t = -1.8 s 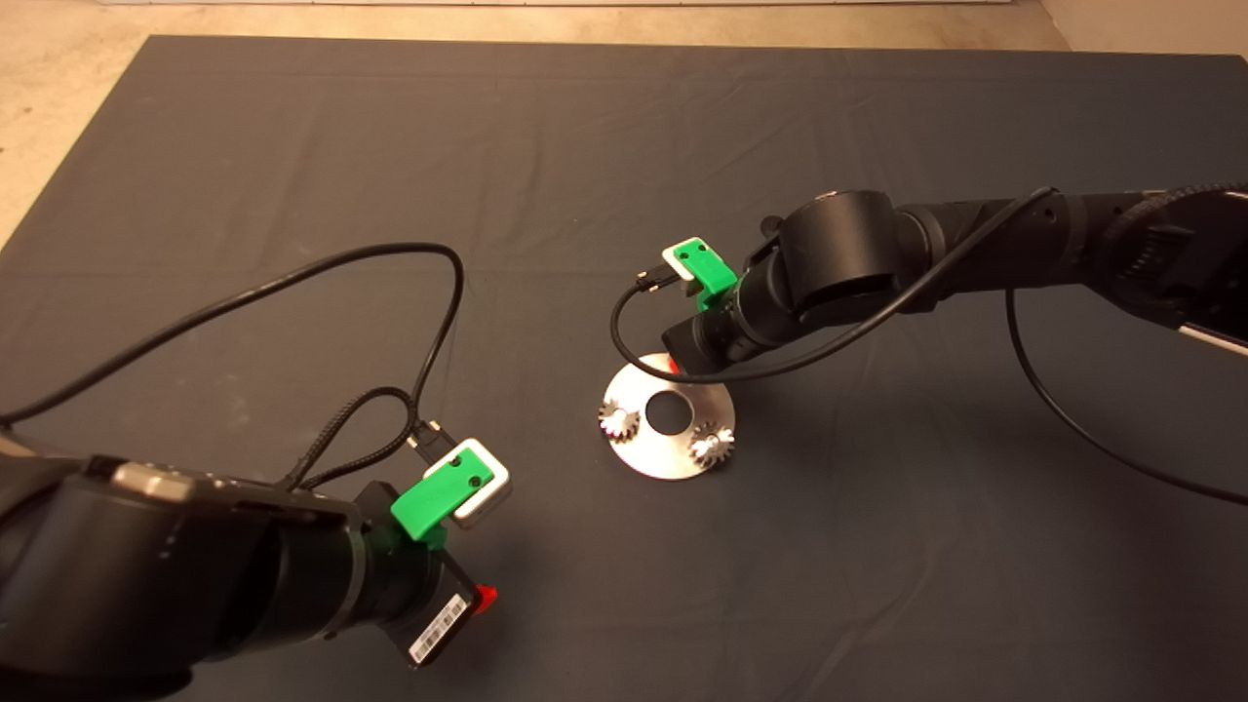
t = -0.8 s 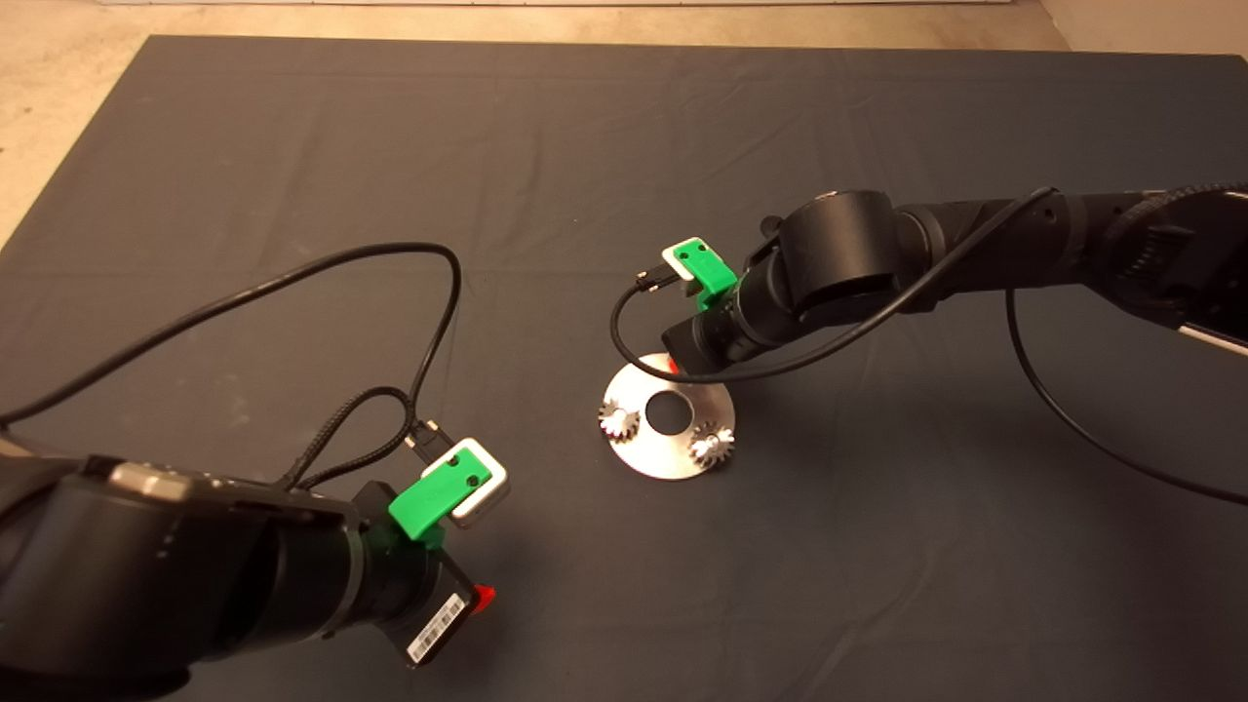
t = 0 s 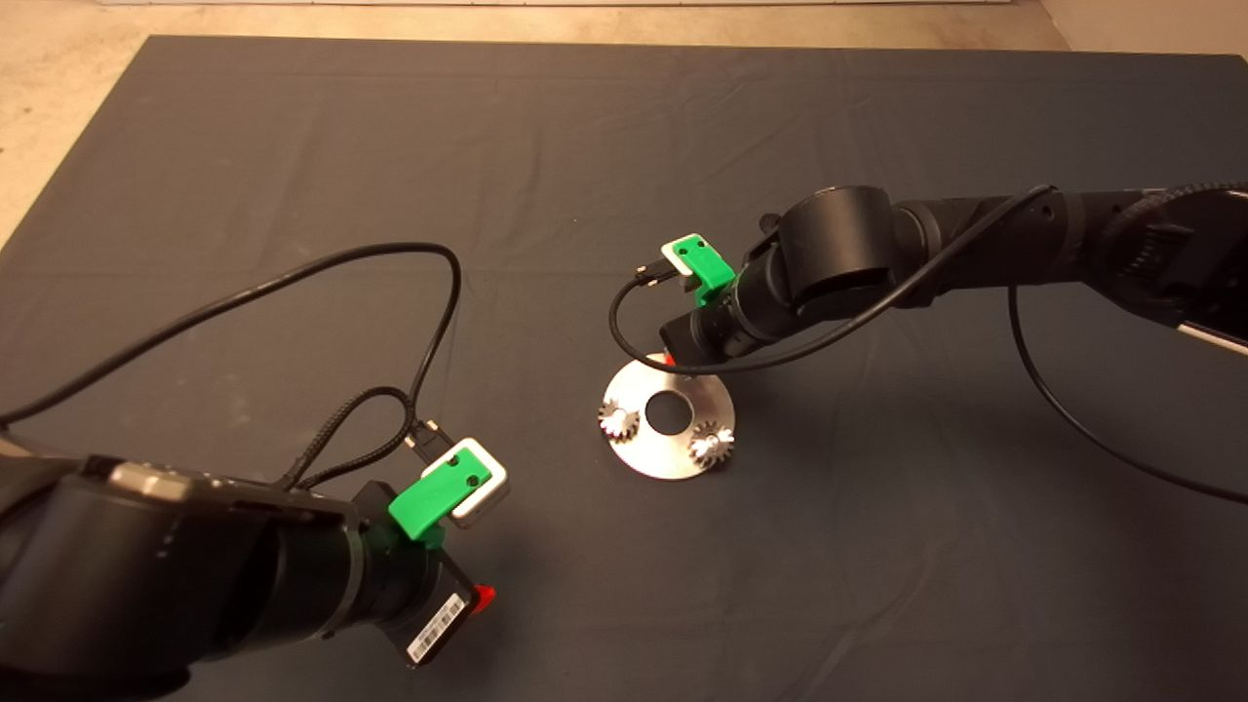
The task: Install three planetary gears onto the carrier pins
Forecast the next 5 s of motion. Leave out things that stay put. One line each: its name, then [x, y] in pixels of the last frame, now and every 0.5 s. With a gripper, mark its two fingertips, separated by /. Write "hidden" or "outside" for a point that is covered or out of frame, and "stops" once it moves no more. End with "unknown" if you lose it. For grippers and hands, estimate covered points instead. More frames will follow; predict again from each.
robot's right gripper: [675, 355]/[698, 344] [675, 354]/[698, 344] [674, 356]/[697, 346] [667, 356]/[689, 345] [664, 356]/[687, 345] [664, 356]/[689, 345] [663, 357]/[692, 343] [662, 358]/[695, 342] [683, 367]/[725, 341] [827, 449]/[874, 419] [811, 609]/[854, 581]

